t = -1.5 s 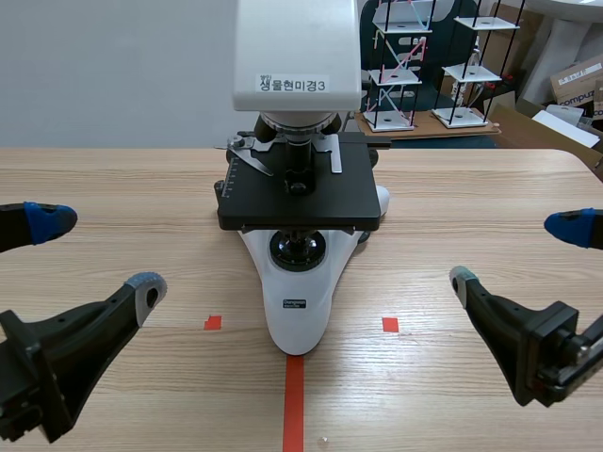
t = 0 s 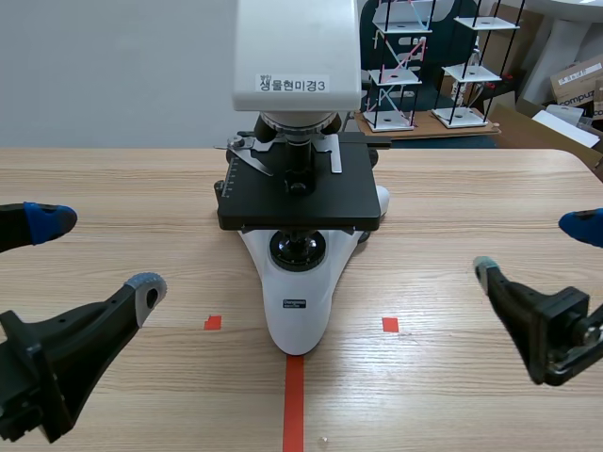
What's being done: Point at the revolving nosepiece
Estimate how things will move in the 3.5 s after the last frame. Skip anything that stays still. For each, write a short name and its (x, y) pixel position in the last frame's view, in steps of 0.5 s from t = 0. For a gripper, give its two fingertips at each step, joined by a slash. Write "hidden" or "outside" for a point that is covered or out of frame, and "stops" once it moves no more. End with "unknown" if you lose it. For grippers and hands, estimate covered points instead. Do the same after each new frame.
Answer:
right gripper: (562, 223)/(481, 263) (518, 169)/(466, 194) (474, 114)/(452, 125) (437, 78)/(426, 83) (417, 77)/(406, 82) (414, 82)/(402, 88) stops

